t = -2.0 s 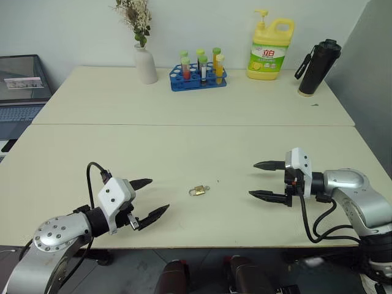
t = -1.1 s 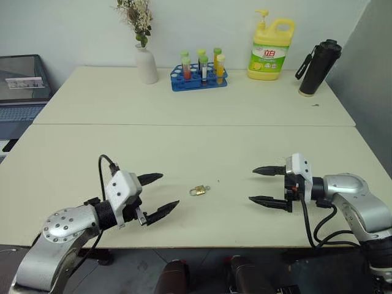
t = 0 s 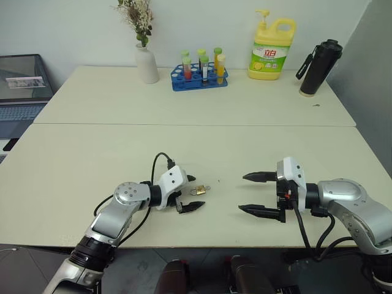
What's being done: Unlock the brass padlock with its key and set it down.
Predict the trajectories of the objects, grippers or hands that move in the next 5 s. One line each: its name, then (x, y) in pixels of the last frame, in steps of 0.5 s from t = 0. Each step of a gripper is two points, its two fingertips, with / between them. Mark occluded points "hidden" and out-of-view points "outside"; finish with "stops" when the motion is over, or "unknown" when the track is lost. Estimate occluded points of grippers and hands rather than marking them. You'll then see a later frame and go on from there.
brass padlock: (198, 190) (200, 191) (214, 192) (223, 176) (225, 175) (225, 176) (224, 178) (222, 178) (222, 177) stops
small silver key: (206, 188) (209, 189) (225, 191) (234, 177) (237, 175) (236, 176) (235, 179) (233, 179) (233, 178) stops
left gripper: (196, 178)/(205, 202) (204, 185)/(207, 196) (221, 186)/(222, 198) (233, 170)/(230, 181) (235, 169)/(232, 179) (234, 170)/(232, 180) (234, 173)/(231, 182) (232, 173)/(229, 182) (232, 172)/(229, 181) (232, 170)/(229, 180) (232, 169)/(230, 179)
right gripper: (243, 177)/(238, 206) (242, 177)/(238, 206) (249, 174)/(242, 201) (252, 167)/(243, 189) (240, 167)/(235, 182) (235, 173)/(233, 178) (233, 177)/(232, 179) (231, 178)/(231, 180) (229, 176)/(228, 181) (228, 172)/(224, 183) (226, 170)/(221, 184)

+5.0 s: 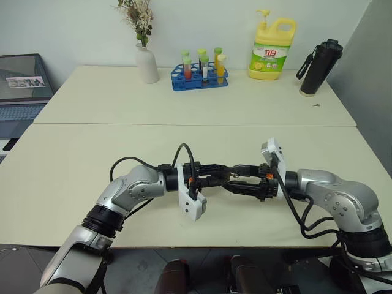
left gripper: (232, 169)/(230, 179) (232, 171)/(229, 185) (232, 173)/(229, 191) (229, 169)/(226, 187) (225, 167)/(221, 179) (221, 166)/(217, 170) (221, 167)/(219, 170) (220, 165)/(220, 167) (217, 158)/(216, 161) (213, 152)/(213, 156) (201, 168)/(200, 198)
right gripper: (226, 170)/(221, 184) (223, 173)/(219, 182) (221, 176)/(218, 179) (221, 174)/(219, 179) (222, 172)/(220, 177) (224, 170)/(221, 176) (225, 169)/(223, 175) (227, 169)/(224, 175) (226, 170)/(224, 176) (226, 171)/(224, 177) (231, 174)/(229, 181)

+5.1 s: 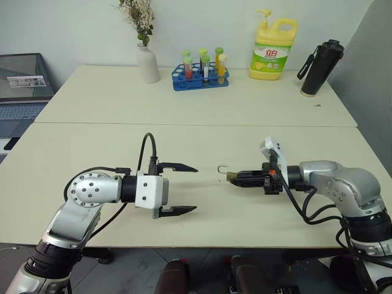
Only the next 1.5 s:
brass padlock: (229, 174) (232, 180) (238, 183) (238, 183)
small silver key: (241, 178) (243, 184) (248, 186) (248, 185)
right gripper: (232, 175)/(230, 181) (235, 181)/(233, 187) (252, 179)/(245, 190) (261, 171)/(253, 192)

